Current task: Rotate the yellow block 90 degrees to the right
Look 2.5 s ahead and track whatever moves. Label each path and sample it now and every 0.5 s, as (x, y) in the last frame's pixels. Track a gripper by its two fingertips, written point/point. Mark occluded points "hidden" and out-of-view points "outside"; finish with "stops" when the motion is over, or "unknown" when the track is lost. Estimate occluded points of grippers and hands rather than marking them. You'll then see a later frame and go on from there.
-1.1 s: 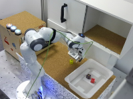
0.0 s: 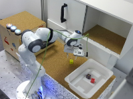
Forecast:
gripper: (76, 56)/(69, 55) (76, 58)/(69, 58) (77, 59)/(69, 59) (74, 60)/(71, 60) (74, 60)/(71, 60) (75, 61)/(72, 60)

